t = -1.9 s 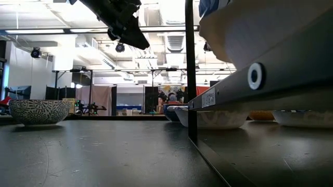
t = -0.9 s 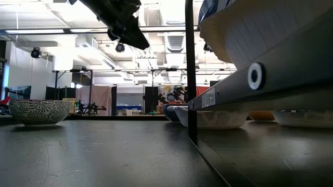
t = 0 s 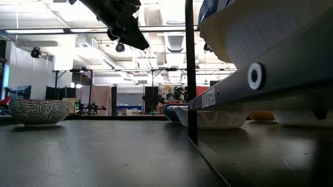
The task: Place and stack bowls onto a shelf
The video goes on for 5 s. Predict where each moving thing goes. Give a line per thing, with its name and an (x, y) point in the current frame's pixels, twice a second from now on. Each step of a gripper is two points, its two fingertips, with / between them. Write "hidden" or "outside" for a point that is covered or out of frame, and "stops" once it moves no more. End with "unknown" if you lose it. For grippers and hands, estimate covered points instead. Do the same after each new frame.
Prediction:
wide white bowl: (308, 114) (283, 93) (259, 73) (234, 52) (230, 51) (222, 49) (217, 47) (216, 47) (218, 32) (226, 8) (233, 2)
left gripper: (144, 50)/(149, 46) (161, 42)/(164, 39) (179, 35)/(179, 31) (197, 27)/(194, 24) (195, 38)/(203, 15) (199, 26)/(205, 8) (202, 10)/(204, 5) (203, 7)/(204, 4) outside outside outside

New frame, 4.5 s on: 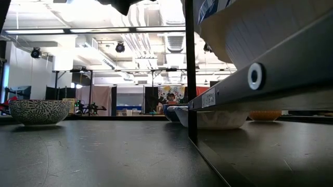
cream scalloped bowl: (284, 44) (284, 44) (283, 36) (281, 25) stops
wide white bowl: (226, 8) (233, 2) hidden hidden hidden hidden hidden hidden hidden (250, 8) (252, 10)

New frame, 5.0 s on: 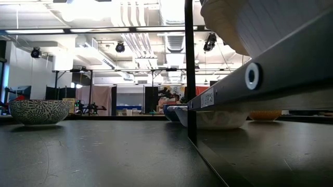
white scalloped bowl: (211, 116) (211, 116) (211, 116) (211, 116) (211, 116) (211, 116) (211, 116) (211, 116) (211, 116) (210, 116) (207, 109)
left gripper: outside outside outside (113, 19)/(138, 4) (112, 24)/(138, 7) (110, 27)/(137, 11) (110, 30)/(136, 16) (108, 34)/(131, 20) (108, 35)/(130, 22) (109, 36)/(131, 24) (109, 37)/(131, 26)
right gripper: outside outside outside outside outside outside (224, 58)/(244, 55) (228, 87)/(248, 85) (227, 105)/(244, 104) (228, 113)/(237, 113) (227, 112)/(232, 113)

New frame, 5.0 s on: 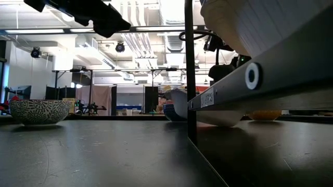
white scalloped bowl: (207, 109) (206, 110) (204, 98) (200, 43) hidden hidden hidden hidden hidden (245, 3) hidden
left gripper: (109, 37)/(131, 26) (110, 38)/(132, 28) (107, 37)/(136, 28) (130, 35)/(132, 25) (126, 40)/(129, 33) (125, 40)/(127, 33) (125, 40)/(127, 34) (124, 42)/(126, 35) (124, 43)/(126, 36) stops
right gripper: (226, 112)/(232, 113) (226, 112)/(232, 113) (226, 96)/(232, 97) (225, 43)/(230, 45) outside outside outside outside outside outside outside

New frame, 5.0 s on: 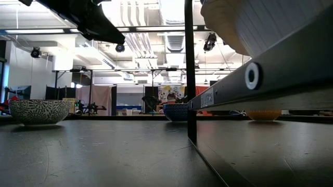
cream scalloped bowl: (282, 26) (282, 26) (282, 26) (283, 27) (286, 32) (289, 36) (291, 39) stops
wide white bowl: (252, 10) (252, 10) (252, 10) (253, 11) (255, 15) (256, 19) stops
right gripper: outside outside outside outside outside outside outside outside (258, 96)/(276, 96) (259, 100)/(274, 100) (261, 106)/(271, 106)

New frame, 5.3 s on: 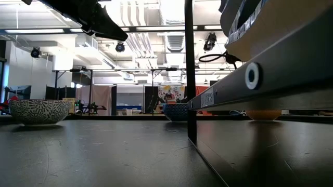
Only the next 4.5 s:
right gripper: (263, 109)/(270, 109) (267, 109)/(272, 109) (270, 98)/(275, 98) outside outside outside outside outside outside outside

